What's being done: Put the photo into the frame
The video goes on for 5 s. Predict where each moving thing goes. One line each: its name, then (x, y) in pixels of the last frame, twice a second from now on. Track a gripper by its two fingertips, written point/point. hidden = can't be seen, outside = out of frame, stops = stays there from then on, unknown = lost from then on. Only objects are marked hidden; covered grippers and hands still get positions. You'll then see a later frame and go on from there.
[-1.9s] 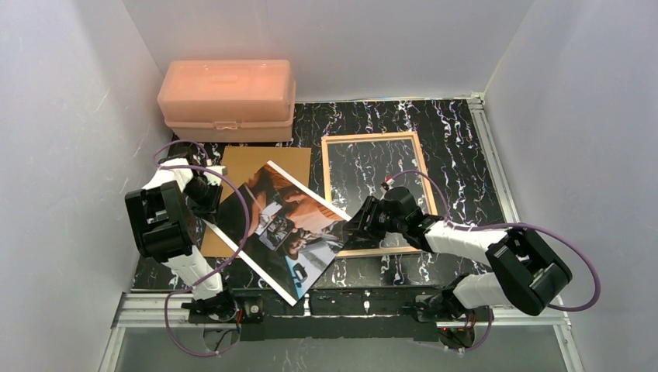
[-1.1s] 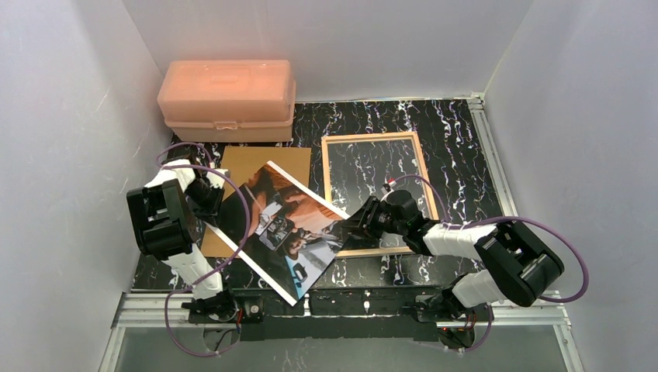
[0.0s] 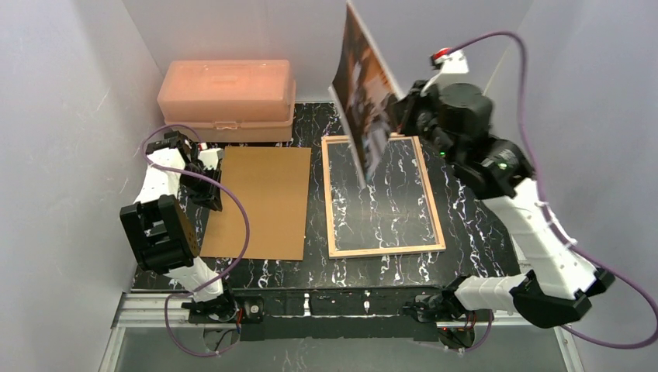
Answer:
printed photo with white back: (365, 95) (413, 138) (385, 181) (379, 196) stops
robot's right gripper: (392, 107)/(392, 107) (397, 136)/(397, 136) (363, 196)/(363, 196) (356, 223)/(356, 223) (352, 222)/(352, 222) (354, 219)/(354, 219) (353, 220)/(354, 217) (352, 227)/(357, 207) (349, 233)/(359, 207) (354, 229)/(365, 208) (351, 218)/(359, 205)

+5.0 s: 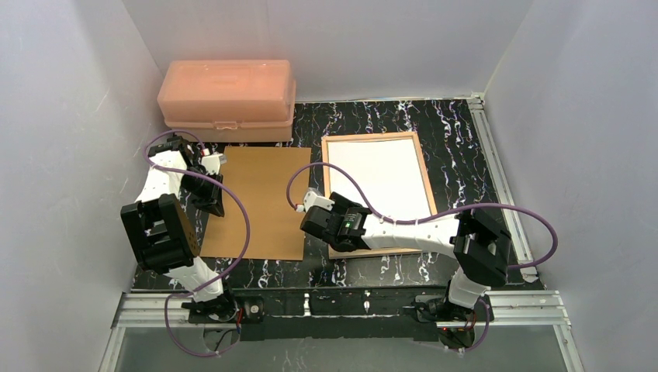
printed photo with white back: (378, 193) (378, 193) (379, 193) (380, 192) (380, 192) (381, 192) (391, 188) (387, 189) (402, 186) (399, 185) (384, 185)
robot's right gripper: (351, 219)/(359, 205) (353, 216)/(357, 209) (352, 211)/(354, 208) (369, 196)/(371, 195) (359, 203)/(361, 202) (358, 202)/(359, 201) (373, 190)/(375, 189) (368, 191)/(369, 191) (390, 181)/(390, 181) (384, 181)/(384, 181) (360, 189)/(360, 189)

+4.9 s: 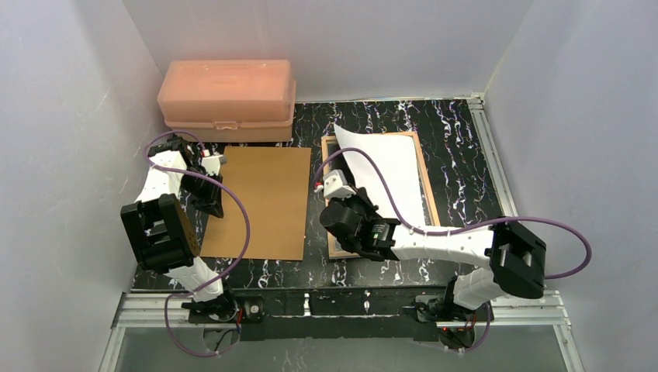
robot's right gripper: (363, 188)/(363, 188) (354, 200)/(354, 200) (352, 208)/(352, 208) (355, 201)/(355, 201) (361, 193)/(361, 193) (363, 184)/(363, 184) (348, 199)/(348, 199) (351, 208)/(351, 208) (352, 215)/(353, 213) (347, 232)/(361, 209) (342, 246)/(357, 221)

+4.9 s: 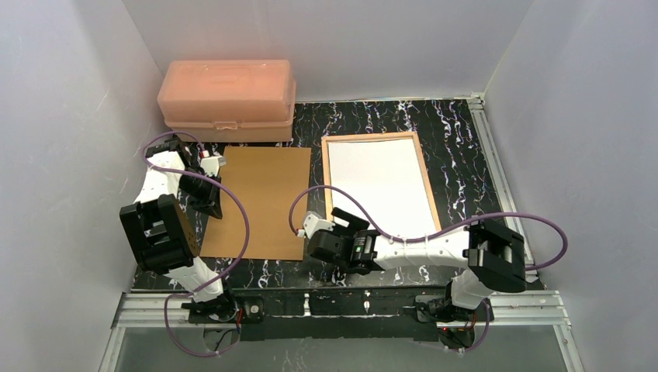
printed photo with white back: (378, 193) (378, 193) (378, 193) (378, 193) (378, 193) (376, 190) (374, 186) (374, 186) (374, 185) (372, 180) (372, 180)
wooden picture frame: (378, 193) (378, 193) (378, 193) (378, 193) (378, 193) (376, 190) (374, 186) (374, 186) (374, 185) (372, 180) (372, 180)
robot's left gripper: (222, 218)/(222, 218) (223, 219)/(223, 219) (224, 218)/(224, 218) (223, 213)/(224, 213) (225, 211)/(226, 211) (238, 211)/(238, 211) (277, 200)/(277, 200) (311, 205)/(312, 206) (319, 211)/(320, 212) (311, 207)/(312, 208) (305, 199)/(311, 201)
robot's right gripper: (341, 245)/(356, 220) (352, 246)/(373, 233) (397, 236)/(400, 236) (412, 241)/(413, 241) (413, 247)/(414, 247) (412, 243)/(413, 243) (410, 238)/(410, 238) (410, 238)/(410, 238) (409, 234)/(409, 234) (397, 207)/(410, 212) (420, 173)/(441, 185)

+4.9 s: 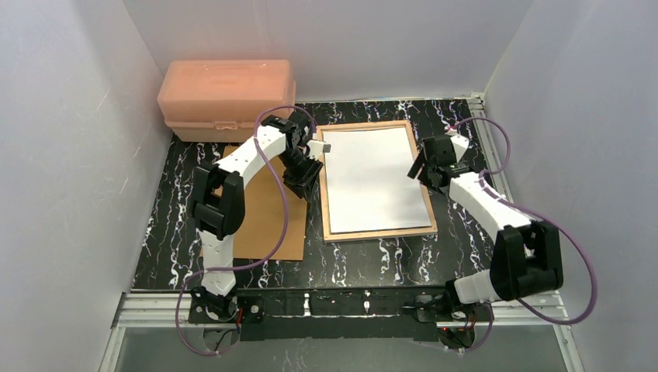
printed photo with white back: (372, 180) (372, 180) (372, 180) (369, 184) (365, 190) (366, 193) (366, 193) (366, 193) (369, 199) (372, 205) (365, 209)
wooden picture frame: (372, 180) (372, 180) (372, 180) (369, 184) (365, 190) (366, 193) (366, 193) (366, 193) (369, 199) (372, 205) (365, 209)
brown backing board: (260, 202) (260, 202) (260, 202) (254, 202) (247, 200) (238, 200) (218, 200) stops
robot's left gripper: (304, 199)/(310, 201) (314, 200)/(320, 201) (316, 197)/(320, 198) (311, 182)/(315, 183) (310, 178)/(314, 179) (291, 193)/(295, 194) (269, 189)/(273, 189) (280, 200)/(284, 202) (283, 224)/(287, 226) (285, 219)/(289, 222) (286, 185)/(290, 188)
robot's right gripper: (416, 174)/(439, 186) (426, 182)/(444, 193) (438, 194)/(450, 204) (437, 207)/(440, 210) (406, 240)/(408, 242) (400, 202)/(414, 208) (408, 131)/(426, 139) (419, 141)/(436, 148) (422, 140)/(437, 147) (432, 161)/(443, 168) (443, 200)/(455, 208)

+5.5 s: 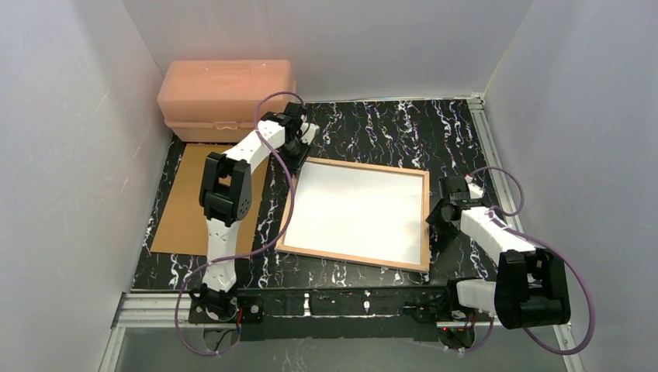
robot's left gripper: (293, 174)/(297, 176) (283, 184)/(288, 186) (281, 188)/(284, 188) (280, 195)/(282, 196) (283, 196)/(284, 196) stops
robot's right gripper: (432, 223)/(445, 232) (429, 224)/(444, 235) (425, 218)/(441, 231) (415, 215)/(429, 228) (411, 215)/(424, 227) (399, 193)/(406, 203) (422, 207)/(433, 215) (423, 226)/(433, 232) (422, 225)/(430, 230) (424, 226)/(429, 229) (431, 209)/(434, 211)

